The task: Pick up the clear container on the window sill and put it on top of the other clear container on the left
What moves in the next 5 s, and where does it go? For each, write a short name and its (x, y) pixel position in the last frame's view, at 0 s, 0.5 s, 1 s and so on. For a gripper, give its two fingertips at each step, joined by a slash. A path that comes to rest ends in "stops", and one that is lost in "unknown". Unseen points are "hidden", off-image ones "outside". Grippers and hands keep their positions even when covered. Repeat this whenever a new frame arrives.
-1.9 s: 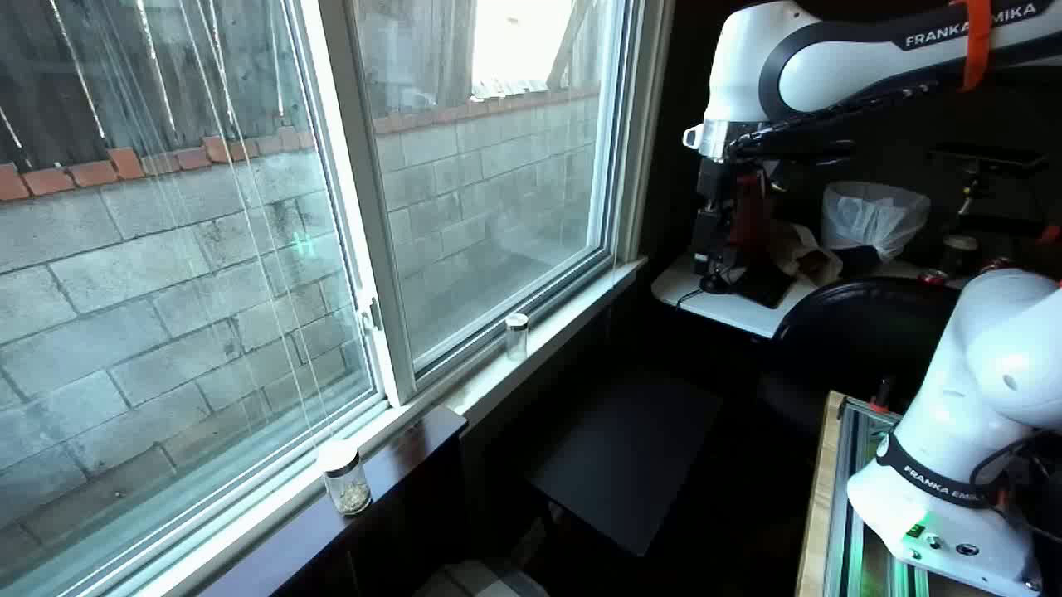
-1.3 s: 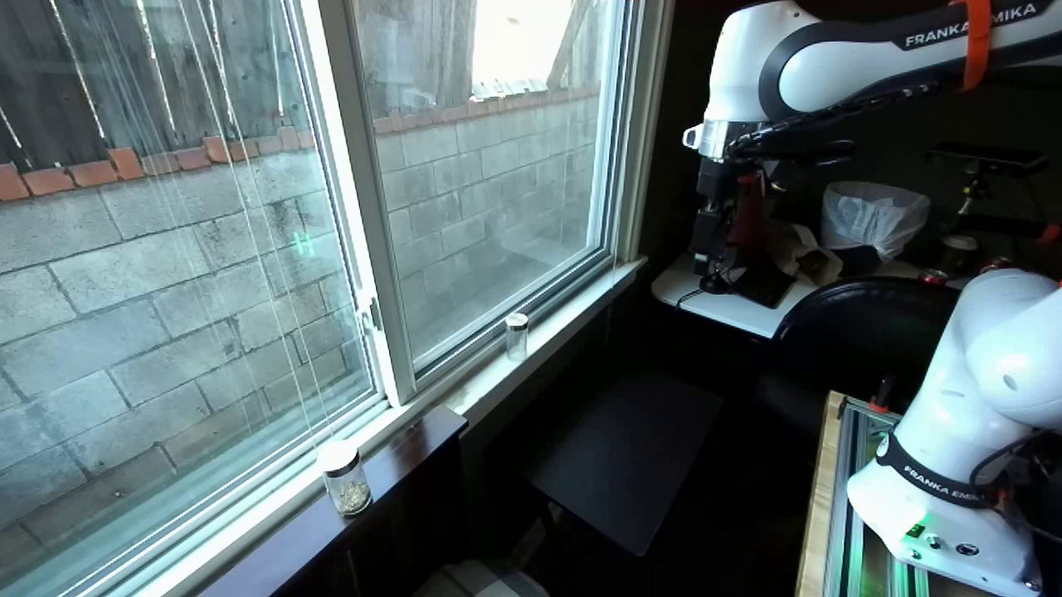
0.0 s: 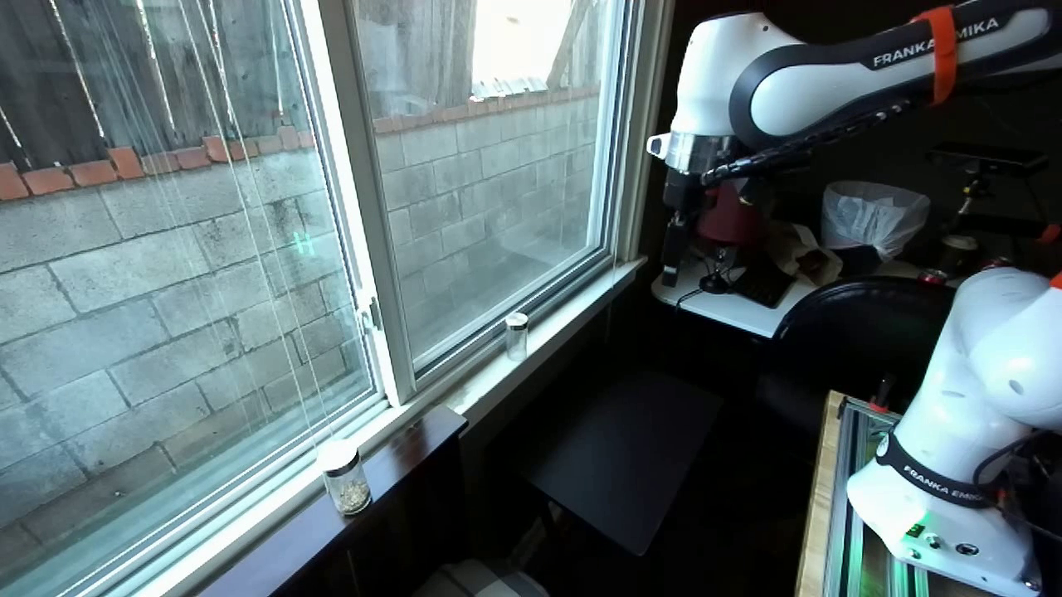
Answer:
empty clear container with silver lid: (516, 337) (516, 337) (516, 337) (516, 337) (516, 337) (516, 337) (516, 337) (516, 337) (534, 315) (551, 272) (520, 294)
gripper: (679, 262)/(669, 285) (614, 276)/(605, 304) (572, 285)/(559, 312) (548, 293)/(530, 316) (538, 303)/(515, 323) (531, 318)/(512, 332) (529, 319)/(508, 333) (524, 321)/(509, 333) (539, 300)/(528, 315) (554, 246)/(553, 267) (508, 266)/(522, 295)

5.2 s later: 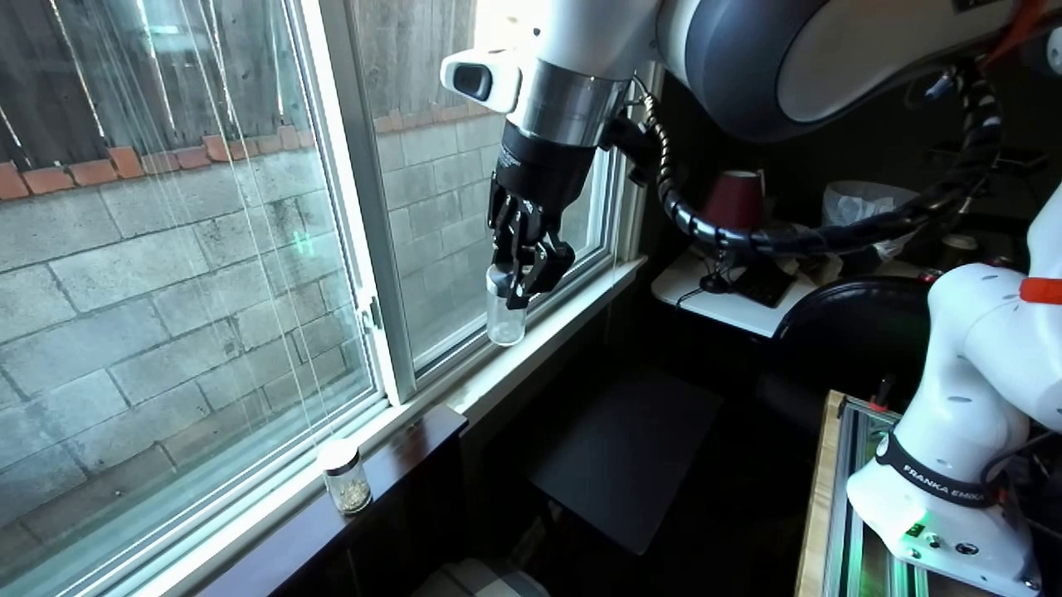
empty clear container with silver lid: (506, 305) (506, 300) (475, 307) (406, 347) (357, 393) (339, 404) (339, 418) (336, 423) stops
gripper: (500, 274)/(514, 303) (500, 269)/(515, 298) (467, 273)/(485, 302) (397, 314)/(420, 344) (346, 362)/(367, 392) (332, 371)/(348, 399) (333, 387)/(348, 414) (331, 391)/(345, 418) (326, 393)/(337, 420) stops

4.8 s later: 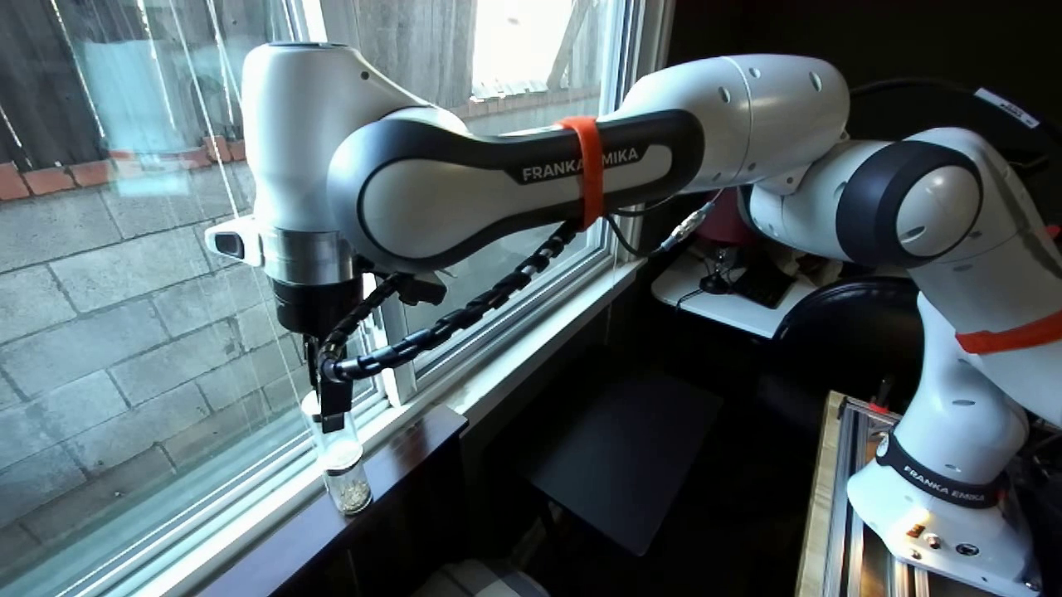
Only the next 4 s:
gripper: (327, 397)/(335, 424) (325, 391)/(331, 418) (327, 396)/(331, 423) (325, 395)/(329, 422) (329, 386)/(336, 427) (329, 375)/(337, 425) (351, 365)/(359, 415) (370, 285)/(359, 332) (436, 167)/(417, 202)

